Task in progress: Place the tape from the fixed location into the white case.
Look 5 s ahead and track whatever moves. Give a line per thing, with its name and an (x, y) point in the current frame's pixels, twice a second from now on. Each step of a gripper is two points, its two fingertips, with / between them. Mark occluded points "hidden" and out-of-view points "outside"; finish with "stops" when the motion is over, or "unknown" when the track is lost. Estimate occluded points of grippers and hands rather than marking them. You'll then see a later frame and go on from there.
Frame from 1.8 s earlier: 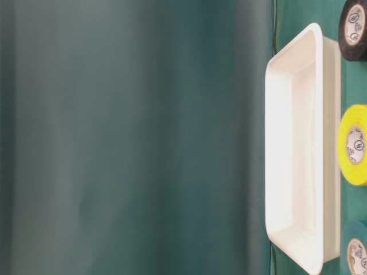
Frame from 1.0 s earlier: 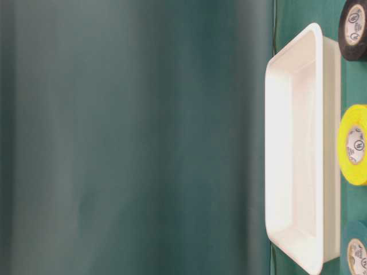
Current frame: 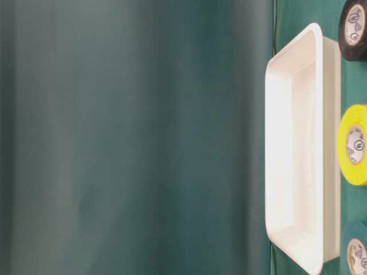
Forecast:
robot's left gripper: outside outside (103, 251)/(87, 269) (101, 163)/(86, 160) (101, 131)/(86, 120) (110, 133)/(98, 123) (124, 142)/(112, 134) (127, 168)/(107, 157) (129, 168)/(110, 154) (127, 164)/(107, 149) (129, 162)/(98, 128)

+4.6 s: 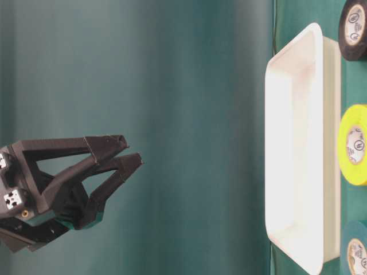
yellow tape roll: (360, 145) (360, 145) (360, 145) (360, 145) (360, 145) (360, 145) (360, 145) (360, 145) (359, 146) (357, 151) (353, 155)
robot's left gripper: (127, 164)/(105, 146) (126, 155)/(94, 120) (127, 148)/(93, 109) (180, 157)/(164, 119) (258, 155)/(262, 116) (297, 155)/(312, 115) (332, 157)/(355, 115) (353, 155)/outside (356, 154)/outside (363, 143)/outside (363, 143)/outside

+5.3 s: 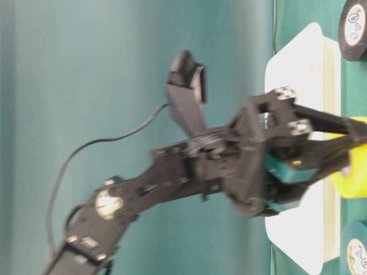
yellow tape roll: (350, 158) (278, 160) (215, 162) (167, 165) (163, 167) (163, 168) (162, 168) (160, 172) (169, 169) (193, 174) (229, 170)
robot's left gripper: (350, 148)/(356, 137) (269, 157)/(271, 147) (204, 153)/(203, 144) (151, 163)/(147, 155) (151, 163)/(148, 155) (152, 163)/(148, 155) (151, 163)/(148, 155) (149, 169)/(146, 161) (156, 163)/(154, 155) (181, 170)/(180, 162) (237, 159)/(238, 151)

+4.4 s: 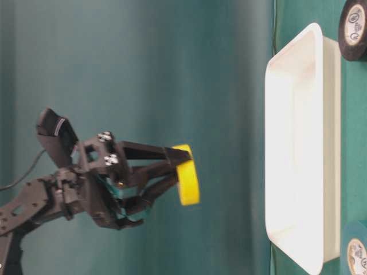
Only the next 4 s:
yellow tape roll: (186, 175) (222, 171) (259, 166) (282, 164) (294, 166) (302, 166) stops
robot's left gripper: (175, 169)/(174, 161) (229, 164)/(230, 156) (256, 157)/(258, 149) (274, 157)/(276, 149) (272, 167)/(280, 137) (271, 173)/(280, 144) (226, 172)/(229, 142) (210, 173)/(211, 144) (209, 174)/(209, 144)

